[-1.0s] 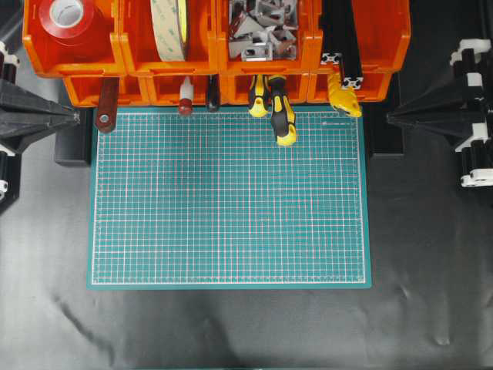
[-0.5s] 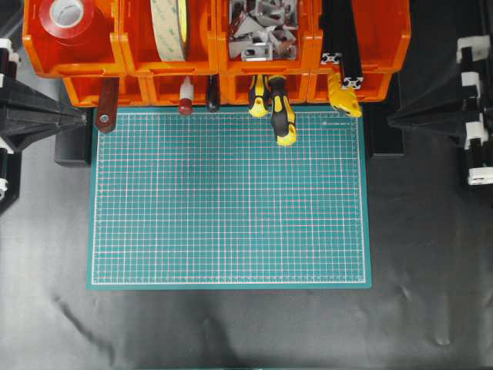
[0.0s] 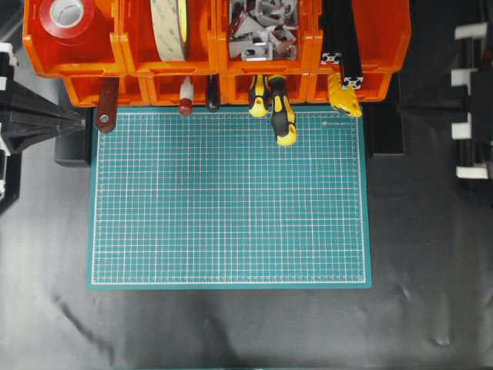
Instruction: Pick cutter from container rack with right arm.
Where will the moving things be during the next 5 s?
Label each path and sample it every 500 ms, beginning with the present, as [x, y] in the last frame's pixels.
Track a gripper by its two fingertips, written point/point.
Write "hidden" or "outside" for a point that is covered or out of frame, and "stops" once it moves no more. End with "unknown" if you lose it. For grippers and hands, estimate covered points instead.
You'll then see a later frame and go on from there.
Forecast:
yellow utility knife: [339, 83] [339, 83] [339, 83] [339, 83] [339, 83] [339, 84] [338, 91] [338, 118] [314, 187] [270, 225] [208, 214]
robot's left gripper: [84, 120]/[84, 126] [78, 126]/[77, 133] [73, 127]/[73, 133] [69, 125]/[69, 132] [70, 126]/[69, 133] [69, 126]/[68, 132] [67, 125]/[66, 131] [62, 125]/[61, 131] [33, 116]/[32, 122] [25, 113]/[23, 119] [19, 111]/[18, 117]
robot's right gripper: [398, 117]/[398, 107] [382, 139]/[383, 129] [359, 173]/[360, 113] [338, 151]/[340, 97] [339, 143]/[344, 91] [333, 133]/[339, 99] [334, 141]/[337, 115] [334, 168]/[339, 141] [343, 238]/[345, 208] [277, 302]/[271, 276] [213, 261]/[202, 239]

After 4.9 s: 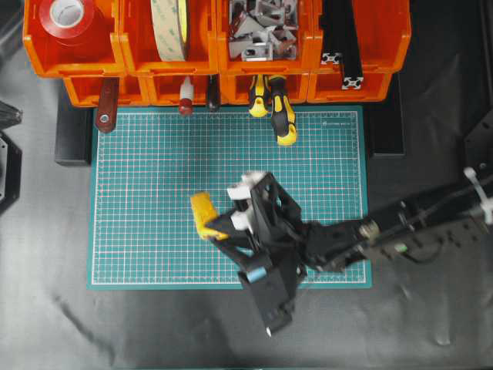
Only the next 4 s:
yellow utility knife: [206, 217] [221, 198] [233, 203] [247, 215] [252, 215] [256, 216] stops
robot's right gripper: [215, 268]/[204, 247] [230, 239]/[220, 219] [249, 259]/[239, 241] [277, 279]/[255, 244] [282, 283]/[261, 237] [316, 274]/[302, 212] [387, 224]/[375, 158] [417, 197]/[406, 132] [423, 182]/[415, 117]

